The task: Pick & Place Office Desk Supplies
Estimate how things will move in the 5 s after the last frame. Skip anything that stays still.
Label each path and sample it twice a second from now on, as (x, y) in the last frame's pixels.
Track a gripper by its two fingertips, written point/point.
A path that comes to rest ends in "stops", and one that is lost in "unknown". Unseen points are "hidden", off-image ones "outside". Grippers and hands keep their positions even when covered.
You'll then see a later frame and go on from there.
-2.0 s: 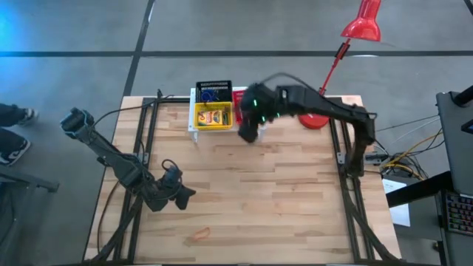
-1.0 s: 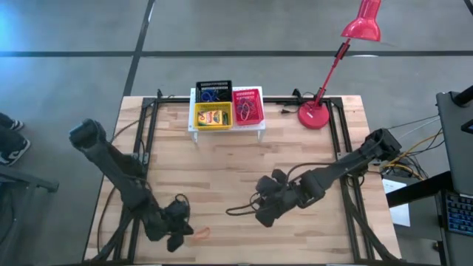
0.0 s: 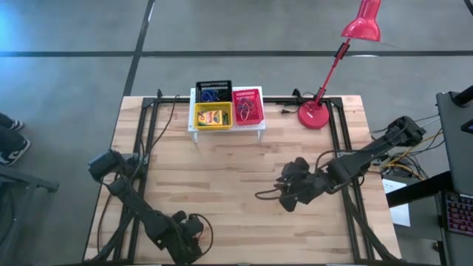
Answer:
orange rubber band: (201, 234) hidden hidden hidden hidden hidden hidden hidden hidden (245, 203) (256, 192)
robot's left gripper: (195, 236)/(198, 242) (201, 239)/(201, 239) (209, 235)/(209, 235) (202, 240)/(207, 249) (202, 242)/(206, 246) (202, 239)/(202, 239) (209, 226)/(209, 226) (232, 213)/(232, 213) (241, 206)/(241, 206) (241, 205)/(241, 205) (222, 195)/(226, 203)
robot's right gripper: (274, 186)/(276, 181) (276, 187)/(277, 183) (275, 191)/(276, 186) (277, 196)/(278, 192) (277, 195)/(277, 191) (277, 194)/(277, 191) (275, 195)/(276, 191) (264, 204)/(264, 194) (248, 209)/(248, 197) (244, 205)/(244, 202) (255, 191)/(255, 190)

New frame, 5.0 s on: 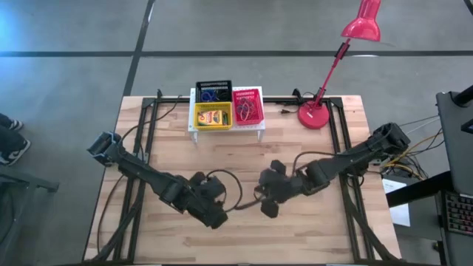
orange rubber band: (256, 192) hidden hidden hidden (248, 103) stops
robot's left gripper: (222, 195)/(226, 203) (196, 155)/(202, 163) (176, 136)/(181, 144) (180, 144)/(184, 151) (181, 146)/(186, 153) (182, 146)/(186, 153) (183, 146)/(187, 153) (183, 147)/(187, 154) (187, 149)/(191, 155) (191, 152)/(195, 158) (191, 151)/(196, 158)
robot's right gripper: (255, 191)/(255, 190) (245, 145)/(245, 145) (240, 103)/(240, 103) (243, 103)/(248, 100) (250, 104)/(258, 99) (243, 147)/(246, 138) (276, 173)/(277, 168) (298, 178)/(298, 178) (311, 182)/(311, 182) (306, 173)/(306, 172) (300, 166)/(300, 166)

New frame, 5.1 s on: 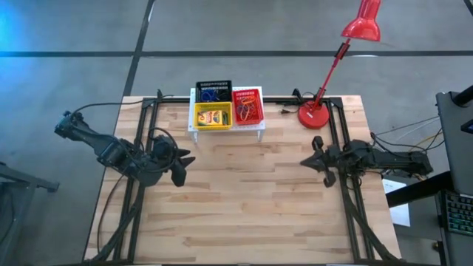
robot's left gripper: (191, 151)/(196, 158) (196, 155)/(196, 156) (207, 148)/(207, 149) (203, 153)/(203, 154) (177, 152)/(177, 153) (185, 161)/(185, 162) (185, 165)/(185, 166) (187, 156)/(187, 156) stops

